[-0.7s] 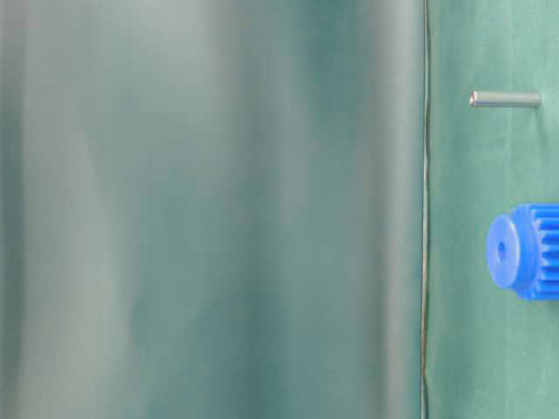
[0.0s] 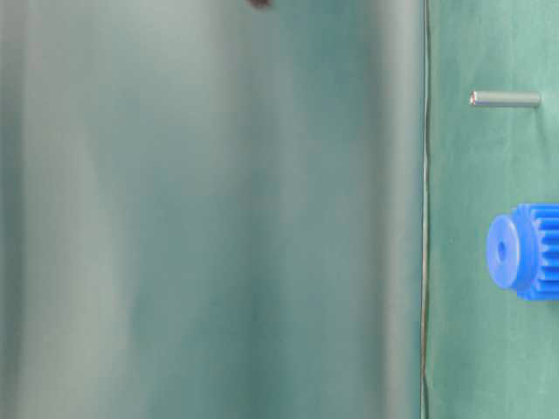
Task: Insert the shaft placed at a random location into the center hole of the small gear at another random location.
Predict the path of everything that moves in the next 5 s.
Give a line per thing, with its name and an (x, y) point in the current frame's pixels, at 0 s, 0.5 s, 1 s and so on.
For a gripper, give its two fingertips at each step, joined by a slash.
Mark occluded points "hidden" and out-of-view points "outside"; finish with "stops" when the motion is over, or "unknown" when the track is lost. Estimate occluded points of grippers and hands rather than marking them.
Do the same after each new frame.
silver metal shaft: (506, 100) (506, 100) (506, 100) (506, 100) (506, 100) (478, 116) (446, 135) (415, 158) (416, 237) (430, 256) (464, 255)
black robot gripper: outside outside (459, 102)/(438, 99) (469, 105)/(454, 102) (480, 108)/(470, 104) (453, 124)/(445, 121) (420, 143)/(413, 140) (388, 166)/(382, 162) (386, 246)/(381, 242) (398, 266)/(393, 262) (432, 267)/(427, 262)

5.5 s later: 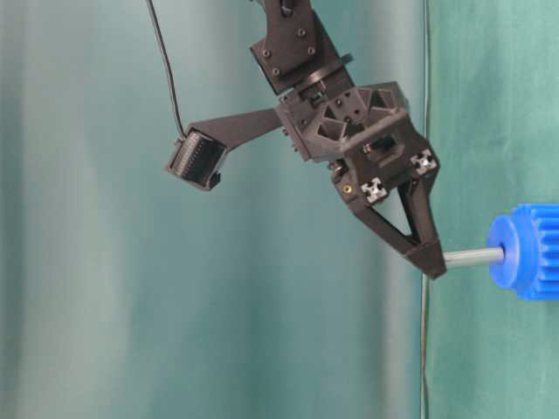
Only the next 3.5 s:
silver metal shaft: (470, 258) (441, 255) (443, 255) (479, 253) (505, 251) (525, 250) stops
black robot gripper: (438, 274)/(433, 269) (410, 268)/(404, 264) (412, 268)/(407, 264) (447, 265)/(442, 261) (474, 263)/(469, 259) (497, 263)/(489, 257) (504, 265)/(485, 255) (432, 264)/(407, 246)

